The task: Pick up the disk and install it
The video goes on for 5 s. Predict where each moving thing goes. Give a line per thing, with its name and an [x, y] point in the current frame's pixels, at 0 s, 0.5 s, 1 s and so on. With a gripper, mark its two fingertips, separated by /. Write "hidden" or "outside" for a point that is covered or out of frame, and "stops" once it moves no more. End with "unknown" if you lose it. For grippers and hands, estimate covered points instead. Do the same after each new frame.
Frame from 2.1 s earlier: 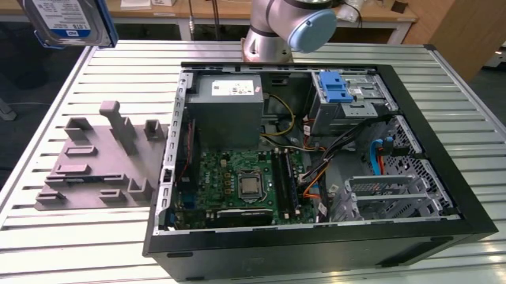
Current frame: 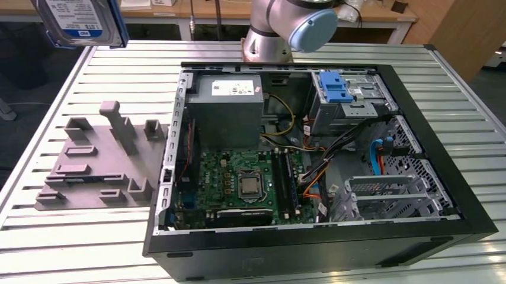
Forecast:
hard disk in blue caddy: [78, 6] [82, 6] [85, 6] [91, 6] [99, 7] [109, 7] [115, 8] [120, 8] [127, 9] [136, 9] [145, 9]

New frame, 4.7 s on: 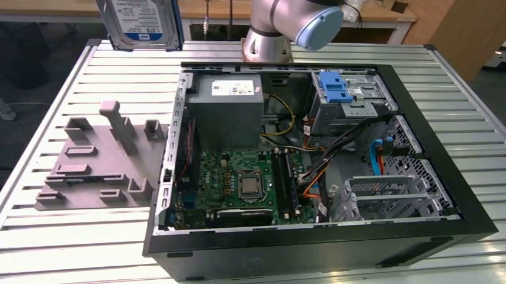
hard disk in blue caddy: [139, 9] [150, 9] [166, 9] [179, 9] [186, 10] [191, 12] [195, 12] stops

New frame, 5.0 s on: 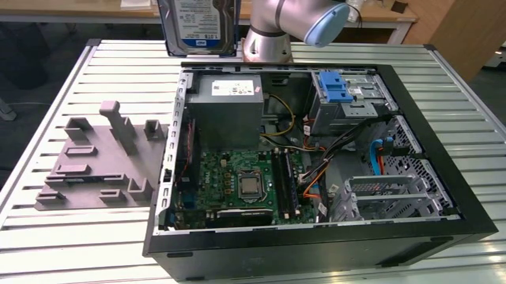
hard disk in blue caddy: [199, 13] [205, 13] [210, 13] [215, 14] [221, 14] [222, 15] [223, 17] [231, 17] [239, 18] [247, 18] [257, 19]

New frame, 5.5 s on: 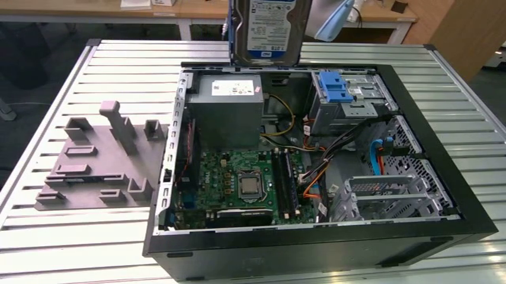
hard disk in blue caddy: [270, 21] [274, 27] [277, 37] [279, 49] [281, 50] [283, 52] [285, 53] [287, 55] [289, 59] [292, 63] [295, 68]
gripper: outside outside/[252, 3] [252, 7]/[253, 17] [253, 19]/[255, 30] [260, 24]/[262, 35] [260, 25]/[262, 37] [260, 25]/[262, 37] [260, 26]/[262, 38] [261, 31]/[263, 43] [263, 36]/[265, 49] [270, 40]/[273, 52]

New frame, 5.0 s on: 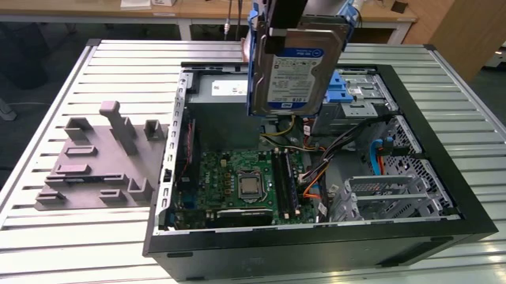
hard disk in blue caddy: [295, 68] [298, 78] [305, 85] [315, 89] [316, 92] [319, 101] [322, 110] [324, 117] [327, 123] [335, 127] [342, 130]
gripper: [270, 40]/[273, 52] [272, 48]/[275, 62] [275, 59]/[278, 74] [287, 62]/[290, 76] [289, 65]/[293, 80] [291, 73]/[295, 89] [293, 82]/[297, 99] [295, 89]/[299, 105] [297, 95]/[302, 112] [306, 99]/[310, 116] [314, 101]/[319, 119]

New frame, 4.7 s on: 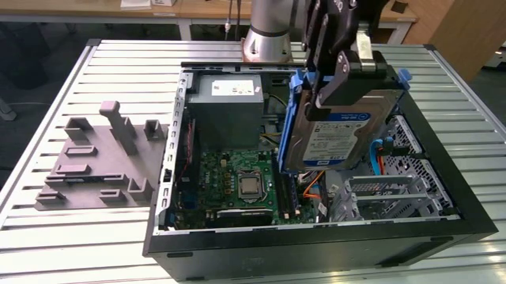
hard disk in blue caddy: [339, 128] [343, 131] [348, 134] [355, 135] [364, 137] [373, 137] [383, 138] [388, 139] [392, 141] [396, 142] [405, 143]
gripper: [310, 100]/[315, 117] [315, 103]/[320, 120] [318, 107]/[324, 124] [326, 108]/[332, 126] [335, 110]/[342, 128] [345, 112]/[352, 129] [354, 112]/[362, 130] [362, 112]/[370, 130] [363, 114]/[371, 132] [368, 116]/[376, 134] [377, 117]/[386, 135]

